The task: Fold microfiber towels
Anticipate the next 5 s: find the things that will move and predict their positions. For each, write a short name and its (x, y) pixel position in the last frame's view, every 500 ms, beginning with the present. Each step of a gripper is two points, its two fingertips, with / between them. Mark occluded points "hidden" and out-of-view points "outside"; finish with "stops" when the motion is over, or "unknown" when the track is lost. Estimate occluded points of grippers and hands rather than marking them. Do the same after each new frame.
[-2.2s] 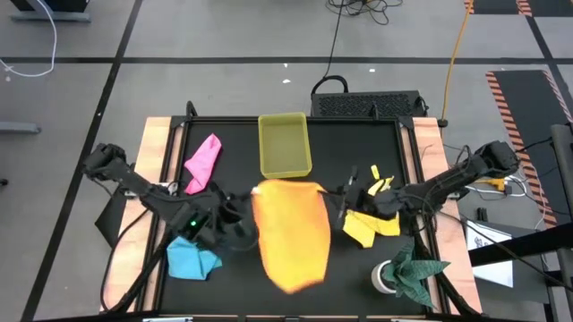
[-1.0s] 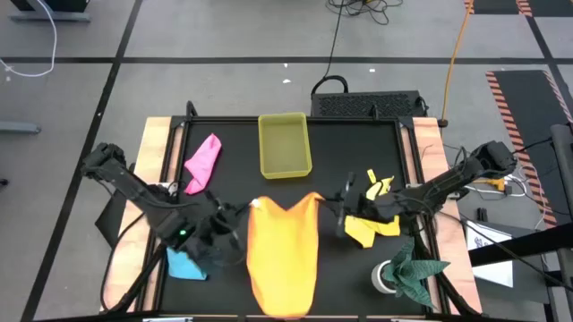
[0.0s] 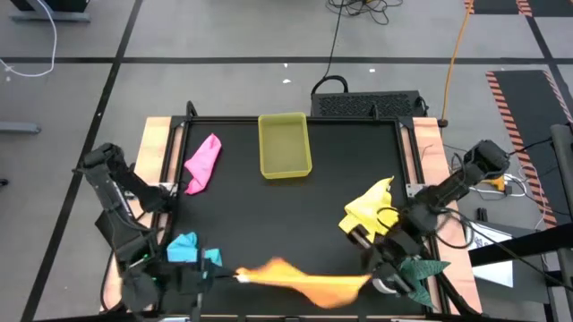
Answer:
orange microfiber towel: (308, 284) (291, 255) (299, 243) (303, 258) (286, 229) (288, 234) (304, 254) (300, 244) (290, 227) (285, 217) (285, 217)
left gripper: (239, 273)/(239, 275) (245, 221)/(246, 223) (253, 233)/(253, 235) (253, 251)/(253, 253) (255, 199)/(256, 201) (259, 228)/(259, 230) (257, 230)/(257, 231) (252, 211)/(252, 213) (246, 188)/(246, 190) (243, 183)/(243, 184) (245, 203)/(245, 205)
right gripper: (369, 275)/(370, 276) (324, 213)/(324, 215) (340, 213)/(340, 215) (355, 229)/(356, 230) (314, 190)/(314, 191) (323, 224)/(323, 226) (323, 208)/(323, 210) (320, 194)/(320, 196) (316, 180)/(316, 182) (314, 181)/(314, 182) (315, 203)/(315, 205)

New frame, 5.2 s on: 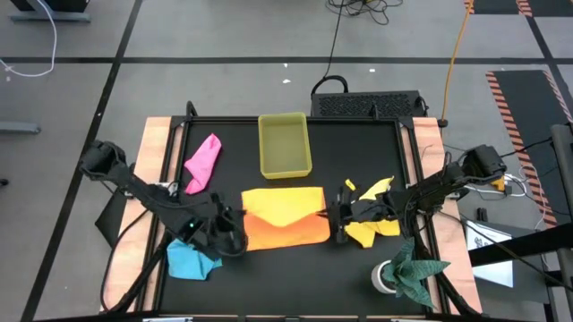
left gripper: (246, 211)/(246, 213) (246, 228)/(246, 230) (250, 239)/(250, 241) (252, 238)/(252, 240) (251, 243)/(249, 247) (252, 240)/(252, 249) (255, 236)/(261, 249) (259, 232)/(267, 245) (262, 228)/(272, 241) (273, 228)/(280, 240) (284, 227)/(287, 239)
right gripper: (316, 212)/(316, 214) (321, 220)/(321, 222) (325, 222)/(325, 224) (324, 227)/(324, 230) (323, 228)/(323, 230) (322, 228)/(322, 231) (322, 228)/(323, 233) (325, 229)/(326, 237) (327, 230)/(329, 241) (324, 228)/(327, 240) (321, 226)/(325, 239)

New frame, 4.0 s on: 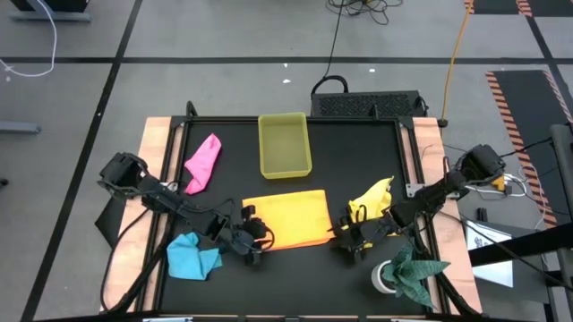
left gripper: (262, 228)/(272, 241) (273, 228)/(280, 240) (284, 227)/(287, 239) stops
right gripper: (327, 230)/(329, 241) (324, 228)/(327, 240) (321, 226)/(325, 239) (318, 222)/(322, 236) (321, 224)/(325, 236) (326, 229)/(331, 240) (326, 229)/(324, 239) (316, 234)/(319, 243) (314, 225)/(317, 235) (318, 222)/(321, 232) (324, 225)/(330, 235)

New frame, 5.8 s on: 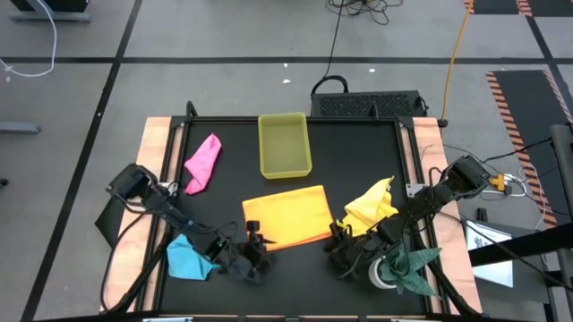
left gripper: (272, 241)/(277, 243) (257, 238)/(265, 244) (250, 239)/(258, 246) stops
right gripper: (332, 225)/(330, 234) (336, 225)/(334, 234) (336, 225)/(329, 233) (319, 229)/(325, 235) (321, 222)/(327, 231) (325, 219)/(329, 229) (326, 224)/(329, 232) (327, 220)/(329, 225) (327, 216)/(328, 222) stops

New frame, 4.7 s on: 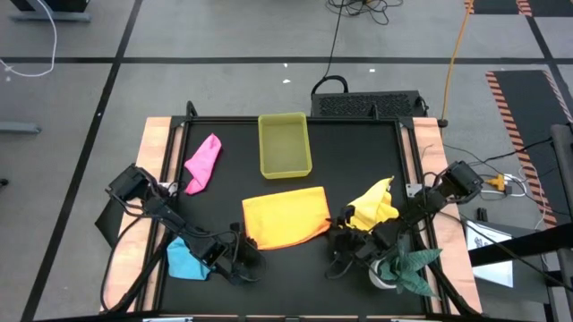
right gripper: (325, 219)/(329, 224) (323, 214)/(321, 224) (323, 213)/(321, 223) (327, 218)/(327, 228) (331, 223)/(333, 233) (335, 225)/(336, 236) (337, 227)/(337, 238) (335, 225)/(334, 237) (334, 220)/(331, 234) (334, 215)/(331, 232) (334, 215)/(331, 232)

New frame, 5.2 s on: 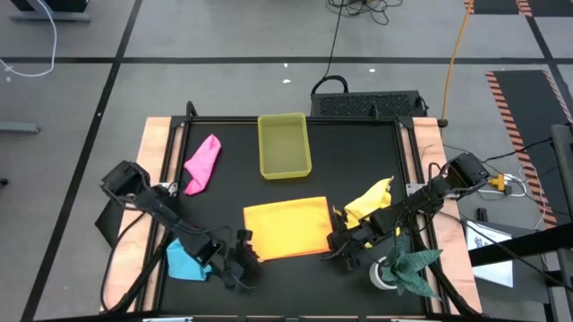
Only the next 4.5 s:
left gripper: (251, 245)/(259, 258) (258, 233)/(265, 245) (265, 220)/(272, 231) (271, 210)/(276, 221) (268, 210)/(270, 218) (266, 206)/(265, 218) (258, 217)/(256, 228) (256, 222)/(253, 233) (255, 234)/(253, 241) (256, 247)/(253, 251)
right gripper: (334, 215)/(331, 232) (326, 214)/(327, 227) (318, 214)/(322, 223) (314, 212)/(322, 218) (325, 206)/(333, 212) (322, 212)/(331, 216) (322, 209)/(329, 215) (319, 221)/(319, 226) (310, 217)/(310, 220) (308, 215)/(308, 219)

